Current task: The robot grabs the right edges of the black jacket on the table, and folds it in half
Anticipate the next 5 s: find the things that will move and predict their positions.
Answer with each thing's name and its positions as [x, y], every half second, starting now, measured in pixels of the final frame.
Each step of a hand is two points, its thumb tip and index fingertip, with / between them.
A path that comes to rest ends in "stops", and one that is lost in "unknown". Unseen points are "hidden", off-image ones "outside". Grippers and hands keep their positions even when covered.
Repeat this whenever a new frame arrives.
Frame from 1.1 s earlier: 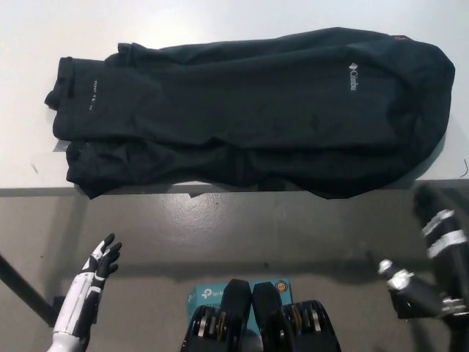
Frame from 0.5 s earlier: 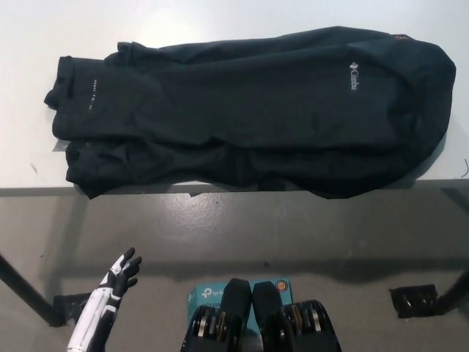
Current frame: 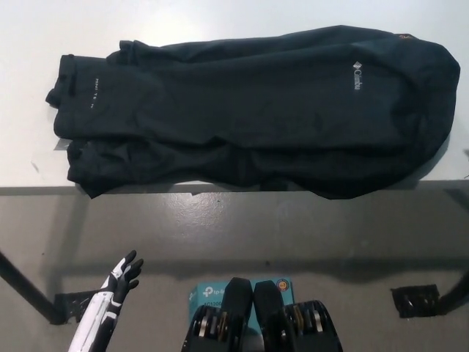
black jacket: [260, 114] [260, 114] [260, 114] [260, 114] [260, 114] [259, 114] [254, 112] [245, 109] [251, 107] [286, 108] [299, 105]
left robot hand: [124, 278]/[135, 251] [119, 279]/[130, 251] [119, 277]/[130, 249] [119, 273]/[131, 246] [119, 270]/[131, 242] [119, 265]/[131, 237] [118, 262]/[131, 233] [117, 255]/[130, 227] [117, 250]/[130, 222] [118, 248]/[132, 220] [119, 246]/[133, 218]
right robot hand: outside [450, 123]/[466, 126] [449, 131]/[466, 131] [449, 119]/[466, 110] [440, 114]/[456, 102] [424, 110]/[439, 102] [407, 91]/[422, 91] [387, 71]/[401, 75] [404, 57]/[416, 63] outside outside

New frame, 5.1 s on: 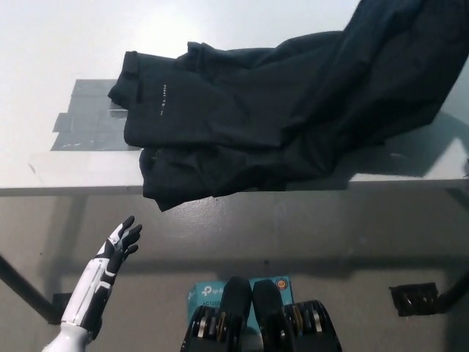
black jacket: [300, 104] [254, 104] [221, 106] [212, 112] [210, 112] stops
left robot hand: [119, 245]/[133, 217] [122, 241]/[136, 213] [129, 234]/[143, 207] [135, 231]/[151, 205] [138, 231]/[154, 206] [141, 230]/[157, 205] [143, 230]/[158, 206] [143, 238]/[159, 213] [138, 257]/[154, 232] [131, 273]/[144, 248] [130, 270]/[144, 245]
right robot hand: outside outside outside [145, 80]/[141, 34] [145, 101]/[135, 31] [142, 87]/[130, 12] outside [311, 157]/[336, 78] [360, 279]/[385, 191] [372, 310]/[407, 242] [372, 306]/[409, 238]

